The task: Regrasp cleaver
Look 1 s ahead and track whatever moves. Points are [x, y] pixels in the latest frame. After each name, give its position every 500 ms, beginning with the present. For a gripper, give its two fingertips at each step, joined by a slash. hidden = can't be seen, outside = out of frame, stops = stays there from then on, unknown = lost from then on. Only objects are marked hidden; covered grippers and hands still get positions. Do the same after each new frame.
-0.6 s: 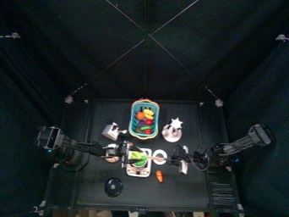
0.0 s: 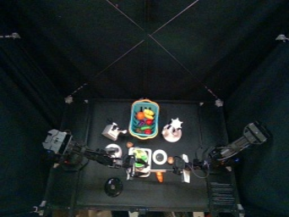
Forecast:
robot's left gripper: [148, 166]/[145, 177] [150, 172]/[149, 183] [150, 172]/[150, 183]

